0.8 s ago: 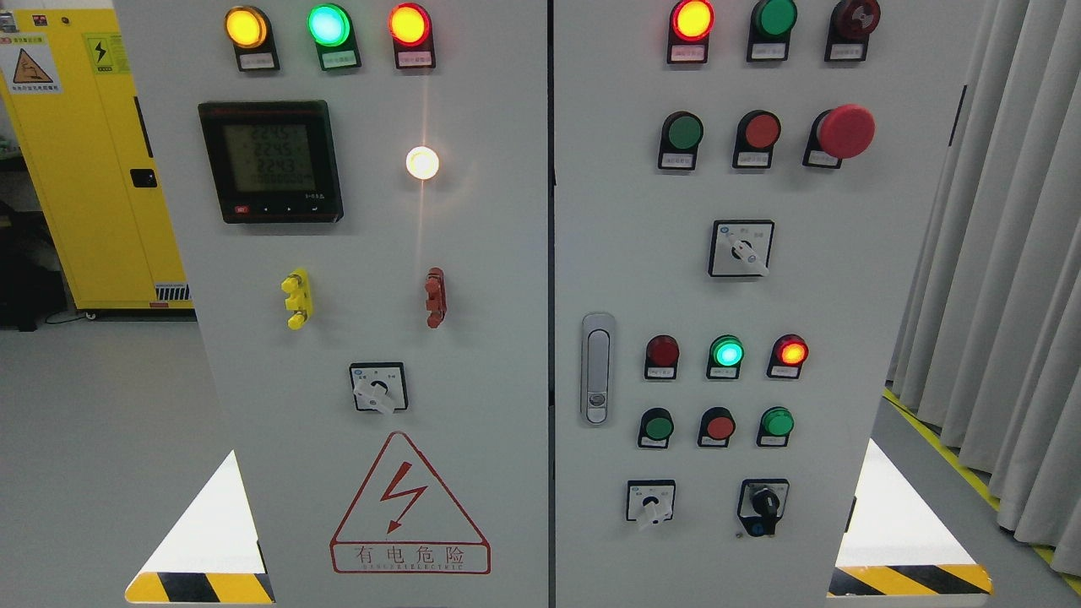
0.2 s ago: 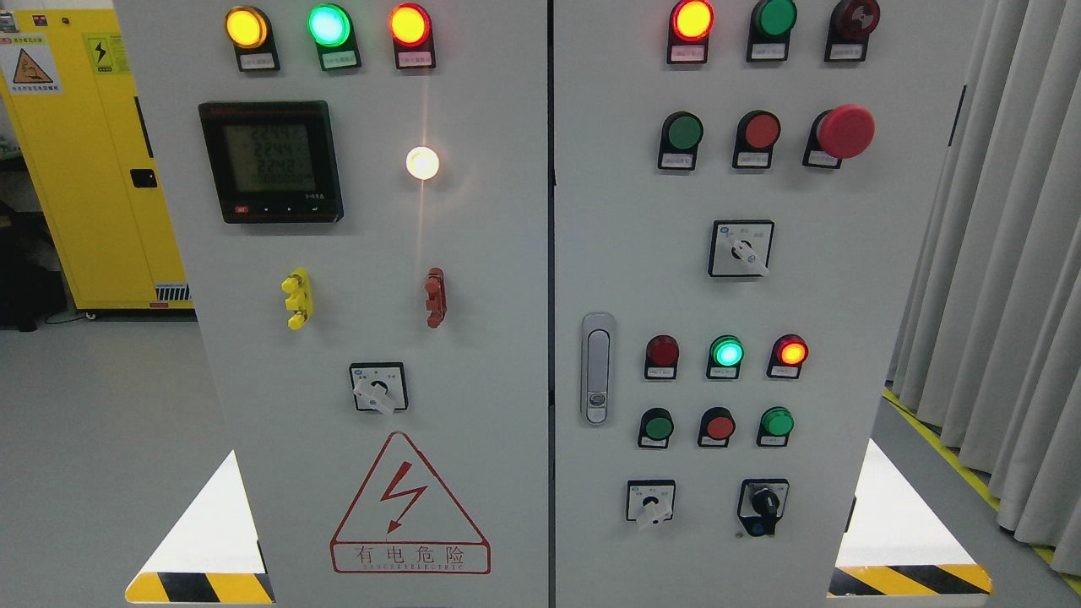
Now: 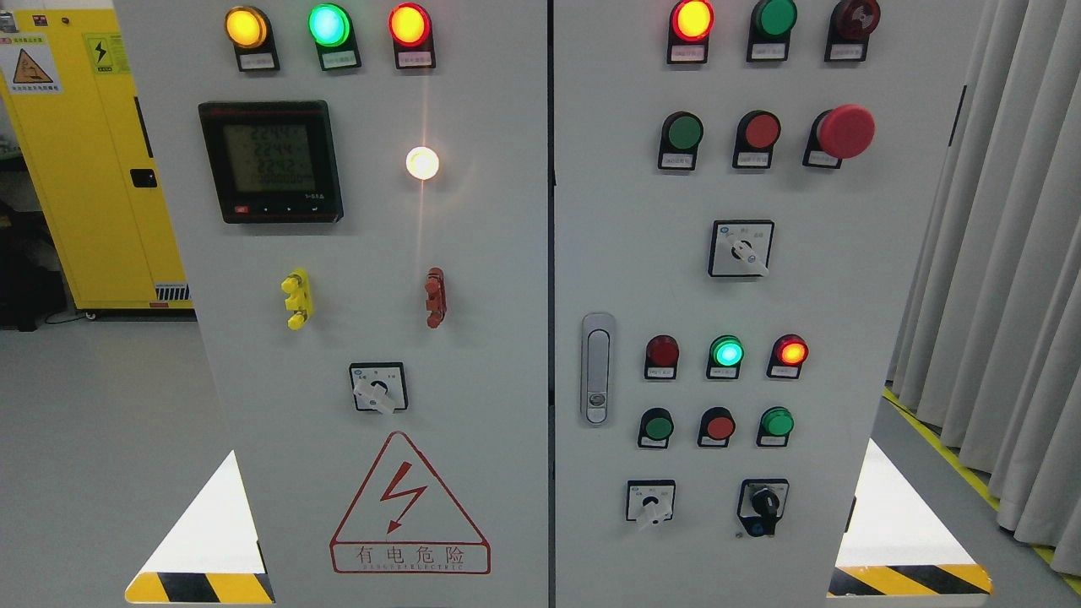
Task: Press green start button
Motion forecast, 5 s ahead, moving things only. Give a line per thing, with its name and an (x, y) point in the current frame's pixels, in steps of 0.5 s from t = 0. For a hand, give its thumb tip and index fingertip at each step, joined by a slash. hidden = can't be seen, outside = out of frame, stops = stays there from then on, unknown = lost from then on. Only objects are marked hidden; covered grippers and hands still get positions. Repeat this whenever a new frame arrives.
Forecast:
grey robot hand: outside outside outside outside outside outside (659, 606)/(651, 561) (656, 606)/(645, 504) (659, 578)/(646, 467) (662, 551)/(652, 444) (674, 532)/(665, 431)

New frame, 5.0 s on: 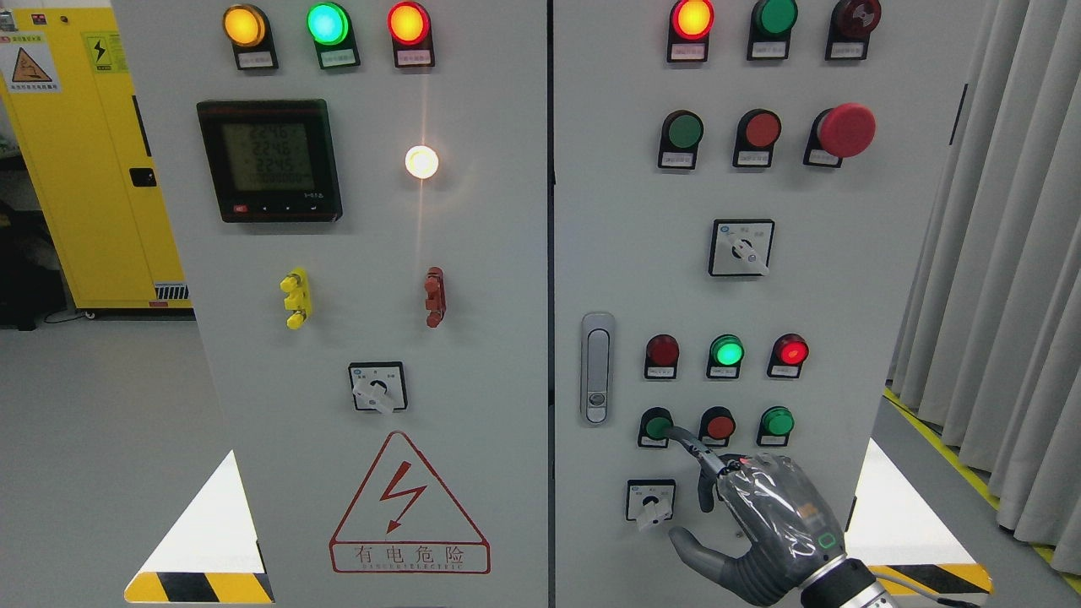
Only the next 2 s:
grey robot hand: (674, 532)/(665, 431) (669, 534)/(664, 432) (667, 530)/(664, 432) (676, 527)/(672, 432) (678, 551)/(686, 444)

